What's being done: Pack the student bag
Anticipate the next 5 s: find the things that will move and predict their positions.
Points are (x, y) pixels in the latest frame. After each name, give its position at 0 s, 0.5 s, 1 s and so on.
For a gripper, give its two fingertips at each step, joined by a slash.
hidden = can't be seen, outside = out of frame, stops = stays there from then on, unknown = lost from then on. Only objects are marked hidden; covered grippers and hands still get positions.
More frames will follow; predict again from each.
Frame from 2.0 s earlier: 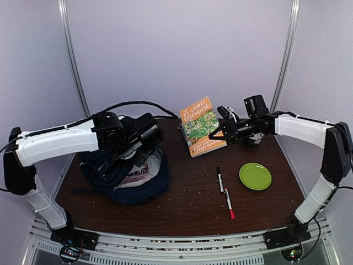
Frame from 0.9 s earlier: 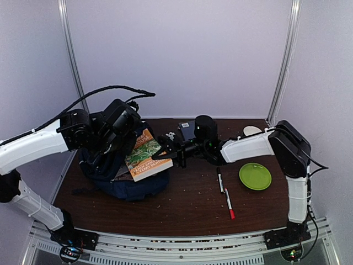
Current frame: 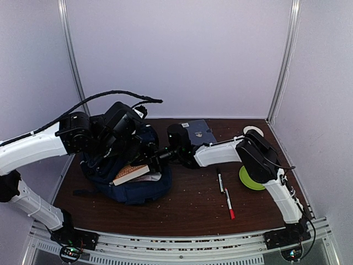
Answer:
orange paperback book: (128, 162) (129, 157) hidden (136, 163) (138, 166) (139, 167) (138, 165) (134, 156) (136, 156) hidden hidden
navy backpack: (126, 163) (129, 165) (131, 166) (131, 167) (131, 167) (131, 168) (131, 167) (131, 166) (131, 169) (131, 171) (131, 173)
left gripper: (125, 156)/(128, 157) (127, 156)/(130, 157) (130, 157)/(133, 159) (129, 158)/(132, 159) (127, 158)/(130, 159) (125, 158)/(128, 159) (124, 157)/(127, 158) (122, 157)/(124, 158) (131, 159)/(133, 160) (162, 155)/(158, 159) (189, 140)/(183, 148)
right gripper: (131, 163)/(134, 165) (133, 157)/(136, 160) (136, 155)/(138, 158) (143, 157)/(146, 162) (150, 161)/(155, 166) (161, 170)/(165, 174) (153, 172)/(157, 175) (149, 165)/(153, 168) (174, 167)/(179, 170) (199, 145)/(205, 148) (218, 128)/(224, 131)

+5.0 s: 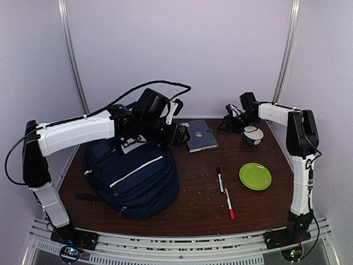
left gripper: (190, 136)/(185, 144) (190, 129)/(190, 137) (191, 124)/(194, 132) (191, 129)/(194, 137) (191, 135)/(195, 142) (198, 143)/(202, 150) (188, 127)/(190, 134) (188, 131)/(191, 138) (191, 134)/(194, 142) (196, 143)/(199, 150) (198, 148)/(201, 156)
right gripper: (218, 128)/(223, 131) (215, 134)/(221, 138) (211, 139)/(218, 144) (211, 142)/(217, 146) (212, 145)/(217, 150) (217, 155)/(223, 159) (214, 139)/(222, 143) (212, 146)/(220, 150) (208, 144)/(217, 148) (210, 148)/(218, 153) (212, 152)/(220, 157)

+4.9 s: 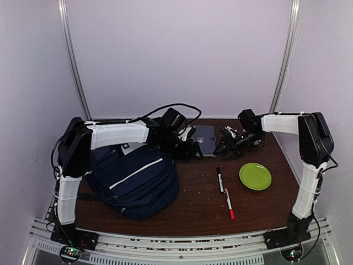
dark blue hardcover book: (200, 141) (200, 141) (200, 141) (200, 142) (206, 155) (200, 160) stops
black-capped marker: (220, 180) (220, 180) (220, 180) (220, 180) (221, 186) (222, 189) stops
left gripper: (200, 150)/(202, 158) (193, 142)/(195, 149) (188, 136)/(190, 143) (193, 138)/(196, 146) (202, 155)/(204, 163) (207, 154)/(209, 162) (201, 151)/(203, 158) (197, 148)/(198, 156) stops
right gripper: (213, 153)/(221, 158) (210, 148)/(218, 153) (208, 144)/(217, 149) (207, 146)/(216, 152) (213, 159)/(222, 165) (207, 165)/(216, 169) (210, 164)/(217, 167) (212, 161)/(219, 164) (211, 155)/(218, 158) (210, 152)/(217, 155) (210, 157)/(216, 161)

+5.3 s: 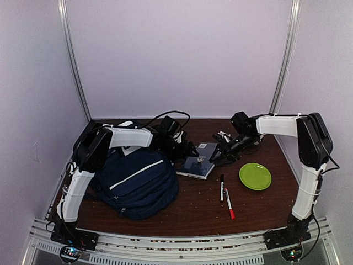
dark blue hardcover book: (199, 160) (205, 162) (212, 163) (214, 163) (214, 163) (214, 163) (209, 156) (202, 153) (196, 155) (195, 155) (199, 154)
black-capped marker: (222, 189) (226, 189) (230, 189) stops
left gripper: (196, 149)/(199, 156) (197, 156)/(202, 159) (198, 165)/(207, 163) (199, 167)/(207, 164) (199, 167)/(207, 164) (199, 167)/(207, 163) (198, 165)/(204, 160) (196, 166)/(201, 160) (195, 167)/(199, 162) (195, 166)/(198, 160) (197, 162)/(200, 156)
right gripper: (210, 161)/(215, 165) (215, 163)/(222, 167) (219, 162)/(228, 165) (221, 161)/(229, 164) (222, 162)/(230, 164) (223, 162)/(230, 164) (216, 147)/(221, 150) (204, 140)/(209, 144) (202, 139)/(206, 143) (202, 146)/(206, 150) (200, 155)/(204, 158)

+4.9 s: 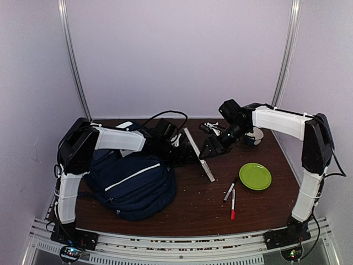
dark blue hardcover book: (198, 155) (208, 152) (217, 152) (220, 154) (218, 154) (218, 149) (220, 141) (217, 145) (204, 157) (190, 169) (173, 177)
left gripper: (196, 163)/(199, 157) (204, 154)/(208, 148) (209, 152)/(216, 147) (206, 155)/(215, 150) (199, 151)/(206, 152) (178, 159)/(183, 162) (154, 198)/(163, 193) (151, 205)/(161, 201) (141, 188)/(148, 186) (131, 171)/(136, 171) (124, 159)/(127, 160)
right gripper: (200, 156)/(203, 159) (204, 150)/(210, 153) (218, 147)/(223, 150) (225, 149)/(230, 152) (224, 151)/(229, 153) (225, 146)/(230, 148) (228, 138)/(232, 141) (226, 142)/(230, 145) (213, 153)/(217, 155) (200, 163)/(204, 165) (184, 170)/(188, 172)

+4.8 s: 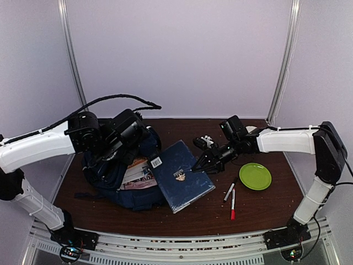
navy backpack: (128, 167) (128, 166) (131, 167) (134, 166) stops
dark blue hardcover book: (181, 177) (159, 177) (142, 169) (139, 154) (140, 156) (146, 166) (146, 168) (143, 167) (142, 165) (139, 162) (137, 161)
left gripper: (125, 160)/(127, 161) (123, 157)/(126, 158) (127, 160)/(130, 161) (128, 161)/(131, 162) (131, 165)/(133, 166) (131, 166)/(134, 167) (130, 167)/(133, 168) (128, 167)/(131, 168) (128, 167)/(131, 168) (130, 167)/(133, 168) (132, 166)/(135, 167)
right gripper: (191, 169)/(196, 172) (169, 169)/(173, 172) (150, 159)/(154, 162) (149, 150)/(152, 153) (150, 151)/(154, 154) (156, 154)/(162, 159) (157, 149)/(162, 156) (157, 142)/(160, 150) (160, 148)/(162, 154) (158, 158)/(162, 162) (157, 165)/(162, 167)

